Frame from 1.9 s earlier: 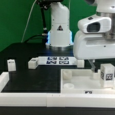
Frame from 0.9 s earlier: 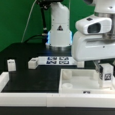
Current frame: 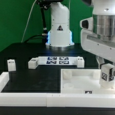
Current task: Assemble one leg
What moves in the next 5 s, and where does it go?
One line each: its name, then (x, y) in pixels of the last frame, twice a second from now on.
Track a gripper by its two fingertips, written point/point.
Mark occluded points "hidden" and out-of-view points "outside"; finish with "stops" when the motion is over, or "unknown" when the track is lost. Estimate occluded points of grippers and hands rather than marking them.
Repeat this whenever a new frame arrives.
gripper: (104, 70)/(112, 73) (105, 70)/(111, 74) (99, 69)/outside (100, 71)/outside (99, 74)/outside (103, 73)/(114, 71) (103, 72)/(114, 72) (103, 71)/(112, 74) (105, 70)/(110, 75) (101, 68)/(114, 77) (98, 70)/outside

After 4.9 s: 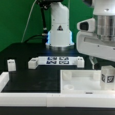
gripper: (98, 70)/outside (97, 72)/outside (96, 75)/outside (102, 74)/(111, 72) (104, 72)/(114, 74) (106, 71)/(114, 75) (105, 70)/outside (102, 70)/outside (100, 74)/outside (98, 76)/outside (103, 75)/(112, 73)

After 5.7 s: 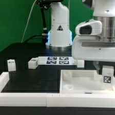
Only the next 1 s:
white table leg with tags: (107, 79) (101, 78) (95, 78)
white square tabletop: (88, 82) (83, 82) (78, 81)
gripper: (102, 74)/(113, 75) (93, 73)/(102, 76) (87, 71)/(103, 78)

